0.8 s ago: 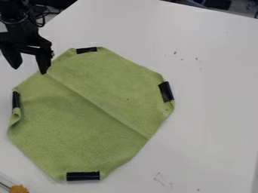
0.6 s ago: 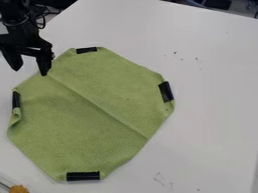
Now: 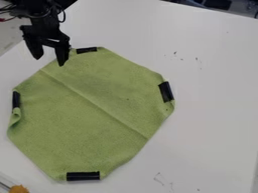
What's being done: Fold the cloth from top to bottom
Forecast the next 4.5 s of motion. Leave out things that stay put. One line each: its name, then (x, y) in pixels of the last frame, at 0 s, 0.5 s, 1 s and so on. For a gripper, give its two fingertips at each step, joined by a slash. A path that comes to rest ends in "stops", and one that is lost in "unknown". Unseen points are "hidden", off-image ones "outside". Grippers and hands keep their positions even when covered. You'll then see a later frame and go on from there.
green cloth: (88, 112) (88, 112) (88, 112) (88, 112) (88, 112) (88, 109) (87, 106) (86, 106) (86, 114) (86, 119)
black gripper: (37, 59)/(61, 66) (55, 47)/(76, 55) (72, 41)/(91, 50) (78, 44)/(94, 52) (82, 46)/(95, 52) (83, 41)/(92, 45) (84, 37)/(89, 39) (83, 44)/(86, 45) (82, 83)/(85, 85) (75, 102)/(89, 107)

